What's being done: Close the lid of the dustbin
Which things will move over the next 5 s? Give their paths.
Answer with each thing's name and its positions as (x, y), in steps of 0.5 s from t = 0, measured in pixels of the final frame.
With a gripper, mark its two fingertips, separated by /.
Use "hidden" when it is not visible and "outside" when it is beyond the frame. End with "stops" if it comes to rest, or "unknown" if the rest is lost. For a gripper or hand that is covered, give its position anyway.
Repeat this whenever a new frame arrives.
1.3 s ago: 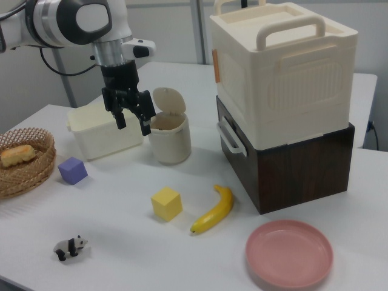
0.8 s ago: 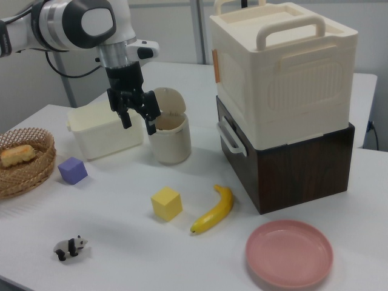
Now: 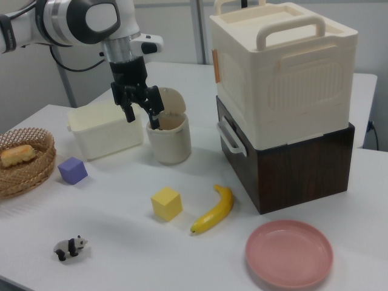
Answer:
cream dustbin lid: (169, 101) (169, 101) (169, 101) (169, 101) (169, 101) (168, 103) (167, 106) (167, 110) (166, 115) (166, 120) (166, 121)
gripper: (156, 127)/(133, 121) (141, 121)/(118, 115) (137, 120)/(114, 114) (138, 111)/(133, 109) (158, 76)/(156, 75) (166, 68)/(163, 68) (169, 89)/(167, 88) (168, 114)/(165, 114) (166, 123)/(163, 122) (168, 117)/(161, 115) (151, 116)/(124, 112)

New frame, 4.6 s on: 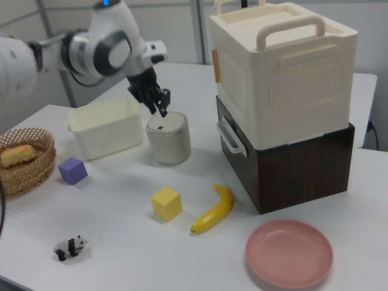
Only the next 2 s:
gripper: (165, 115)/(156, 113) (147, 120)/(119, 116) (149, 125)/(119, 119) (152, 129)/(122, 124) unknown

